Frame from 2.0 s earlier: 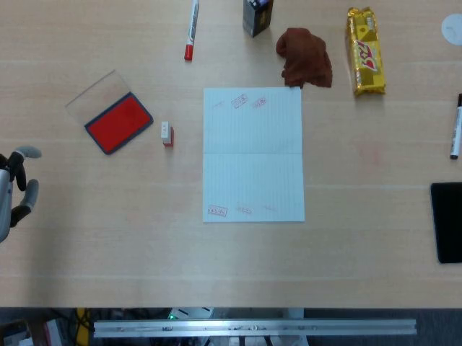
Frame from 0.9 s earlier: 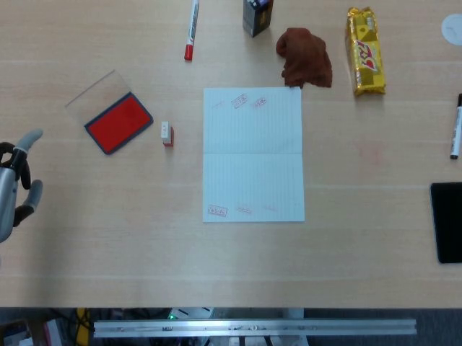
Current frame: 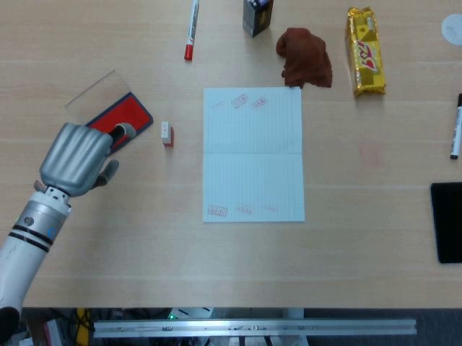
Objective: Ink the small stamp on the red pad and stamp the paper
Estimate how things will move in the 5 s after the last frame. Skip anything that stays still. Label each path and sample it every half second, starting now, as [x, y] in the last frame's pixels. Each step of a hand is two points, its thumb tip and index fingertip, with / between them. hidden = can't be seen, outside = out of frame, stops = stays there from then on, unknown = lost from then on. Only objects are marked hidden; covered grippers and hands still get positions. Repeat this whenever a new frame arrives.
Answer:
small red and white stamp: [167, 134] [167, 134] [167, 134] [167, 135] [165, 139] [163, 142] [163, 142] [163, 142] [162, 144] stops
five-fingered robot hand: [115, 162]/[133, 134] [136, 148]/[157, 115] [147, 144]/[167, 112] [153, 145]/[169, 116] [150, 147]/[161, 124] [143, 147]/[153, 127] [144, 147]/[161, 119] [150, 152]/[166, 128] [152, 153]/[165, 132] stops

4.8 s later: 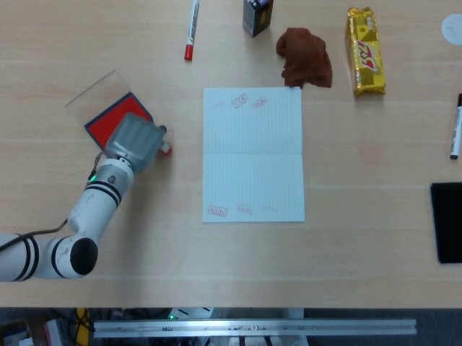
five-fingered robot hand: [152, 153]/[162, 133] [153, 154]/[165, 132] [150, 152]/[165, 123] [151, 152]/[166, 121] [154, 154]/[166, 129] [155, 154]/[166, 133] [156, 155]/[167, 135] [156, 156]/[167, 138] [157, 156]/[167, 141] stops

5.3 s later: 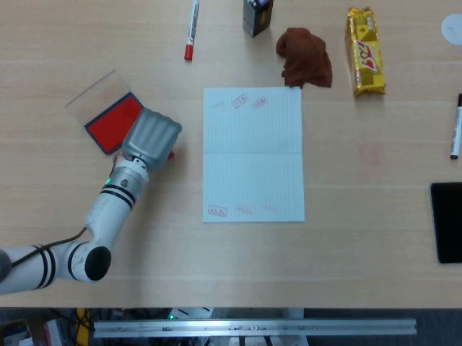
small red and white stamp: [163, 151] [148, 137] hidden hidden hidden hidden hidden hidden hidden hidden hidden
five-fingered robot hand: [159, 156]/[167, 143] [144, 143]/[153, 129] [132, 135]/[141, 121] [126, 131]/[136, 117] [127, 129]/[137, 115] [128, 127]/[139, 114] [131, 125]/[142, 112] [143, 130]/[155, 115] [185, 157]/[203, 141] [221, 190]/[243, 176] [224, 194]/[246, 183]

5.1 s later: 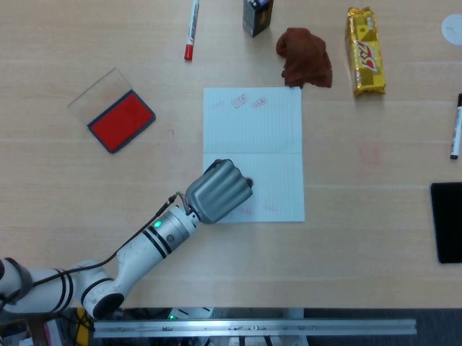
five-fingered robot hand: [224, 195]/[247, 185] [220, 197]/[243, 188] [221, 195]/[243, 185] [220, 191]/[242, 180] [218, 184]/[239, 172] [212, 170]/[232, 156] [194, 151]/[213, 134] [173, 145]/[191, 127] [166, 148]/[184, 130] [169, 156]/[187, 139] [169, 164]/[192, 136]

